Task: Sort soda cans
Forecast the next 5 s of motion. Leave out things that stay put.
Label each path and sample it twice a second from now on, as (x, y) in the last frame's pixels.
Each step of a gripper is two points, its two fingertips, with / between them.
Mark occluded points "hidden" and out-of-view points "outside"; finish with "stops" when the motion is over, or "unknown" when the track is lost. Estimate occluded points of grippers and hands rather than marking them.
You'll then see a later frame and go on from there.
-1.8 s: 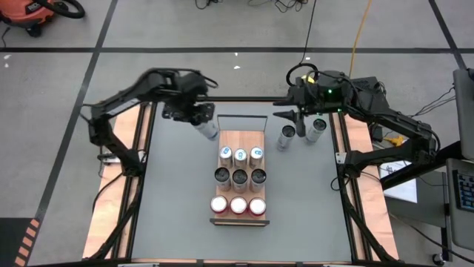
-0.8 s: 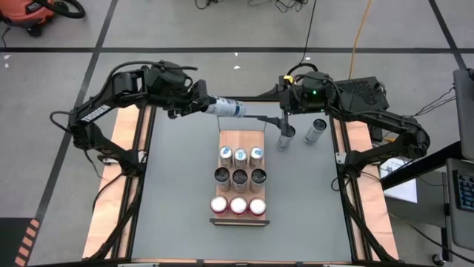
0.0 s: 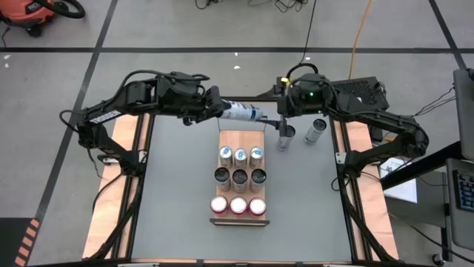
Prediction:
silver can with black top: (239, 111) (245, 111) (245, 111) (245, 113) (246, 116) (248, 119) (250, 123) stops
robot's left gripper: (220, 112)/(229, 106) (226, 112)/(236, 106) (226, 112)/(235, 107) (224, 110)/(237, 106) (228, 89)/(241, 92) (228, 76)/(242, 81) (227, 71)/(240, 78) (227, 80)/(237, 94) (230, 96)/(234, 116) (233, 95)/(234, 118) (235, 97)/(233, 124)
robot's right gripper: (256, 119)/(256, 98) (252, 125)/(251, 105) (252, 121)/(251, 108) (253, 125)/(251, 112) (254, 127)/(253, 115) (256, 133)/(254, 122) (260, 135)/(257, 126) (267, 139)/(262, 132) (269, 137)/(262, 132) (271, 135)/(263, 132) (268, 132)/(261, 129)

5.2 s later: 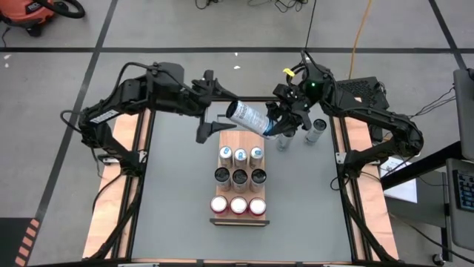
silver can with black top: (251, 119) (250, 123) (248, 123) (245, 117) (245, 115) (246, 114) (247, 114) (249, 107) (252, 95) (255, 84) (254, 76)
robot's left gripper: (238, 99)/(236, 126) (243, 108)/(241, 127) (242, 109)/(240, 126) (235, 104)/(238, 119) (229, 101)/(237, 109) (227, 97)/(236, 101) (230, 101)/(240, 104) (231, 103)/(241, 106) (231, 88)/(243, 94) (213, 60)/(224, 72) (212, 44)/(222, 58)
robot's right gripper: (268, 132)/(260, 129) (266, 135)/(258, 132) (261, 129)/(253, 124) (258, 113)/(254, 106) (257, 114)/(259, 99) (251, 125)/(255, 105) (245, 130)/(249, 110) (248, 127)/(250, 115) (249, 131)/(250, 121) (257, 104)/(255, 95) (259, 88)/(257, 78)

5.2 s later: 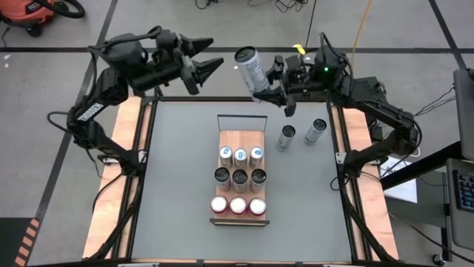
silver can with black top: (253, 73) (244, 81) (243, 82) (242, 84) (239, 89) (236, 98) (235, 113) (233, 127) (233, 132) stops
robot's left gripper: (213, 40)/(223, 58) (227, 53)/(230, 73) (236, 62)/(237, 81) (238, 67)/(238, 81) (237, 69)/(238, 80) (231, 80)/(233, 92) (237, 101)/(238, 112) (240, 116)/(241, 127) (234, 117)/(237, 126) (232, 119)/(235, 129) (231, 121)/(232, 132)
robot's right gripper: (254, 91)/(252, 80) (246, 99)/(244, 88) (244, 101)/(242, 90) (244, 101)/(242, 90) (245, 103)/(242, 90) (252, 111)/(250, 99) (271, 118)/(270, 108) (281, 117)/(280, 108) (282, 119)/(281, 110) (277, 120)/(277, 111) (274, 120)/(274, 111)

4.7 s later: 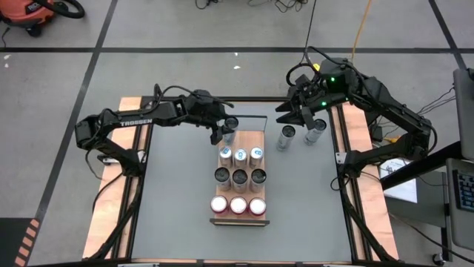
robot's left gripper: (232, 120)/(234, 130) (230, 121)/(232, 132) (230, 122)/(232, 133) (227, 120)/(229, 136) (227, 106)/(230, 122) (205, 90)/(212, 104) (209, 106)/(217, 118) (218, 110)/(228, 122) (219, 114)/(230, 126) stops
robot's right gripper: (275, 120)/(275, 111) (274, 120)/(273, 111) (274, 120)/(273, 111) (273, 119)/(273, 109) (267, 119)/(268, 110) (273, 123)/(275, 113) (291, 133)/(292, 121) (289, 137)/(291, 123) (283, 137)/(285, 122) (284, 140)/(287, 126) (285, 139)/(287, 128)

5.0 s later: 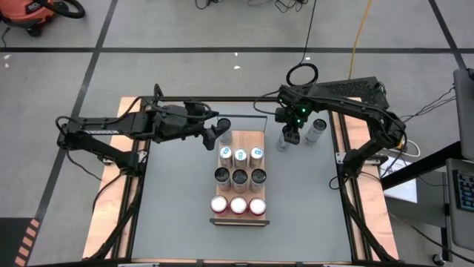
silver can with black top: (285, 138) (285, 138) (285, 138) (288, 136) (289, 133) (288, 130) (281, 125) (275, 120) (262, 116) (257, 113) (253, 120)
robot's right gripper: (285, 139)/(287, 128) (285, 139)/(287, 129) (285, 139)/(287, 130) (289, 139)/(291, 131) (291, 132)/(292, 123) (294, 130)/(295, 121) (291, 126)/(291, 116) (285, 119)/(285, 110) (277, 114)/(277, 106) (263, 111)/(265, 102) (257, 118)/(259, 109)

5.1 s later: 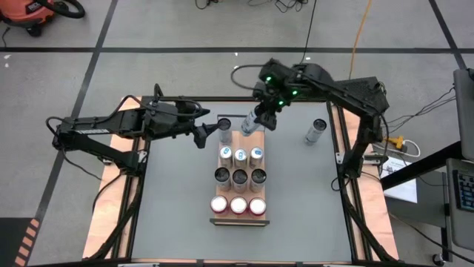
silver can with black top: (252, 122) (245, 128) (242, 130) stops
robot's right gripper: (255, 121)/(258, 112) (246, 128)/(249, 119) (242, 130)/(245, 121) (241, 133)/(244, 124) (240, 133)/(243, 123) (237, 133)/(241, 121) (248, 121)/(251, 108) (255, 127)/(255, 124) (251, 129)/(251, 128) (248, 130)/(248, 130) (259, 128)/(259, 128)

